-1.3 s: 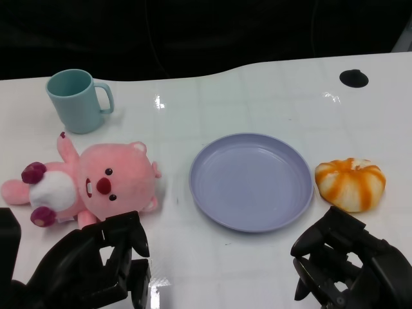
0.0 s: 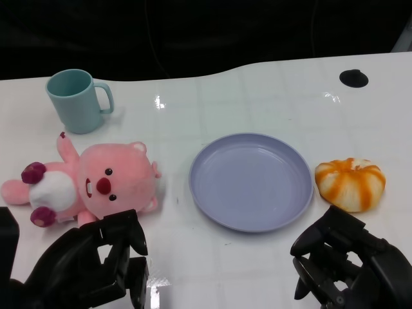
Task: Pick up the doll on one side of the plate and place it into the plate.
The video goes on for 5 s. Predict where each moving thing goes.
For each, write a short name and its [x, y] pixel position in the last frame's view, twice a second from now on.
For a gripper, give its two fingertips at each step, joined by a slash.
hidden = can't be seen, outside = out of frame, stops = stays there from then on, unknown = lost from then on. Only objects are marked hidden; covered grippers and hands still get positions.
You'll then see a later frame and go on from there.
pink plush doll: [89, 185] [89, 185] [89, 185] [89, 185] [89, 185] [89, 183] [91, 179] [89, 174] [91, 174] [104, 168] [141, 153]
left gripper: [139, 308]/[145, 255] [146, 270]/[148, 215] [124, 224]/[131, 165] [90, 202]/[103, 139] [65, 202]/[77, 134] [59, 202]/[69, 140] [66, 203]/[74, 153] [68, 201]/[75, 158] [73, 200]/[75, 160] [85, 190]/[87, 148] [118, 173]/[124, 130]

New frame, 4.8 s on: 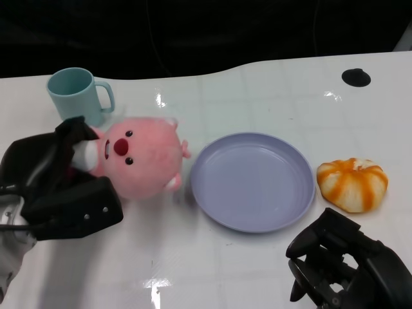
pink plush doll: [114, 158] [180, 145] [230, 147] [252, 151] [254, 153] [244, 160] [239, 163] stops
left gripper: [92, 178]/[97, 136] [156, 164]/[165, 121] [205, 163]/[214, 123] [226, 165]/[235, 124] [229, 166]/[240, 121] [230, 167]/[241, 112] [211, 175]/[225, 115] [179, 207]/[197, 165] [160, 252]/[177, 212] [149, 297]/[161, 240] [142, 305]/[151, 245]
right gripper: [292, 301]/[286, 256] [293, 304]/[287, 259] [293, 306]/[288, 261] [293, 306]/[288, 261] [293, 307]/[287, 261] [294, 306]/[288, 260] [293, 305]/[288, 259] [292, 304]/[286, 259] [295, 304]/[290, 259] [301, 305]/[296, 260] [298, 304]/[292, 259]

